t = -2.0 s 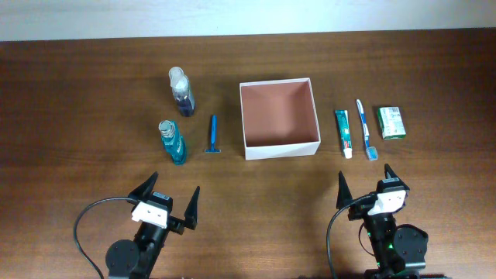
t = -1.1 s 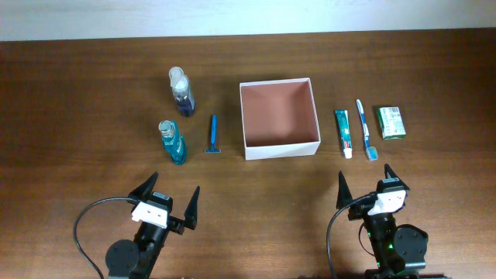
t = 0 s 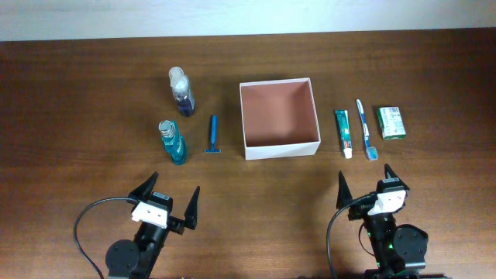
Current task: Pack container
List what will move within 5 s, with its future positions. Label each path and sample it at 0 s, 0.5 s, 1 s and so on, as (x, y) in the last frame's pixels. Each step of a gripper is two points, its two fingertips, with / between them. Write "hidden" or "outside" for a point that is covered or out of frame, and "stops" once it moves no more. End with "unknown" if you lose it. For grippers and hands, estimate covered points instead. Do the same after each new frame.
robot's left gripper: (158, 174)/(197, 188) (162, 172)/(201, 189) (172, 174)/(208, 196) (141, 161)/(187, 177) (138, 151)/(184, 163) (147, 138)/(188, 139) (146, 136)/(184, 132) (149, 135)/(186, 134) stops

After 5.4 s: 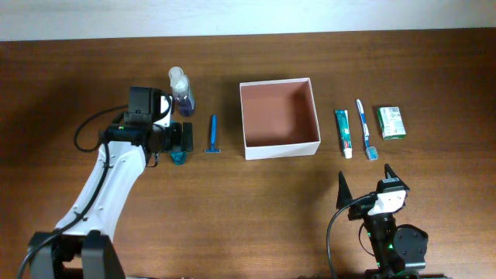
teal mouthwash bottle: (173, 143) (173, 143) (173, 143) (172, 144) (189, 117) (238, 80) (258, 80) hidden hidden hidden hidden
robot's left gripper: (153, 138)/(189, 138) (154, 134)/(189, 134) (160, 134)/(182, 134) (165, 135)/(178, 135) (176, 110)/(190, 111) (236, 69)/(251, 75) (252, 71)/(266, 76) (254, 79)/(267, 84) (251, 88)/(264, 92) (246, 91)/(259, 94) (246, 93)/(259, 95)

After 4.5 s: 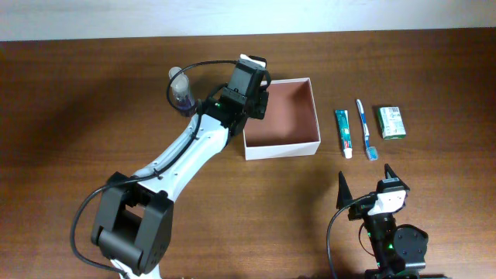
robot's left gripper: (246, 91)/(259, 94) (246, 93)/(259, 95) (244, 96)/(261, 100) (245, 93)/(262, 97) (242, 77)/(263, 81) (196, 74)/(222, 78) (144, 77)/(178, 75) (161, 83)/(193, 83) (164, 77)/(196, 77) (163, 76)/(194, 75) (160, 75)/(189, 74)

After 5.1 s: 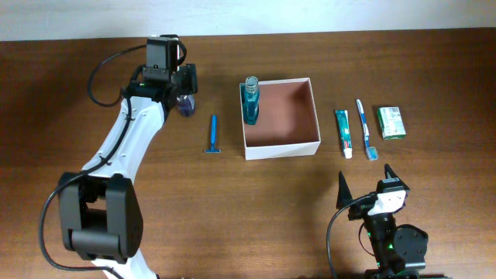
clear bottle with purple liquid: (182, 92) (182, 92) (182, 92) (181, 94) (181, 97) (197, 92) (224, 83) (240, 78) hidden hidden hidden
robot's left gripper: (161, 76)/(190, 75) (164, 77)/(190, 76) (167, 75)/(187, 75) (172, 74)/(182, 74) (174, 75)/(180, 74) (174, 66)/(182, 66) (217, 24)/(226, 26) (261, 31)/(270, 34) (295, 46)/(303, 49) (284, 57)/(291, 59) (271, 64)/(278, 66)

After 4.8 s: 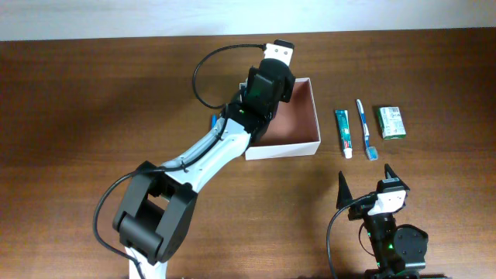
clear bottle with purple liquid: hidden hidden (270, 98) (271, 98) (273, 99) (280, 100) (284, 99) stops
robot's left gripper: (275, 62)/(282, 64) (271, 65)/(278, 66) (273, 67)/(280, 69) (271, 69)/(281, 72) (271, 65)/(284, 68) (270, 67)/(284, 71) (271, 64)/(285, 68) (272, 53)/(289, 58) (222, 23)/(269, 25) (167, 78)/(210, 84) (171, 103)/(212, 107)

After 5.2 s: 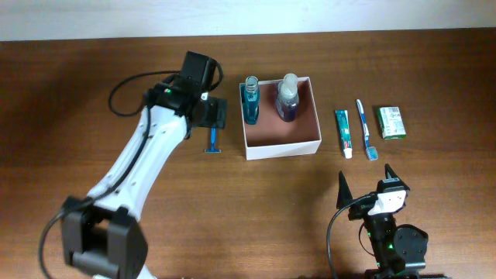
blue disposable razor: (213, 135) (213, 135) (213, 135) (213, 135) (213, 135) (213, 135) (212, 134) (210, 132) (208, 129) (211, 81) (226, 61)
robot's left gripper: (180, 111)/(217, 116) (189, 123)/(223, 126) (184, 122)/(218, 124) (191, 130)/(224, 133) (193, 133)/(224, 136) (195, 133)/(224, 136) (196, 135)/(225, 138) (205, 136)/(215, 137) (209, 131)/(211, 131) (208, 76)/(211, 76) (244, 62)/(247, 63)

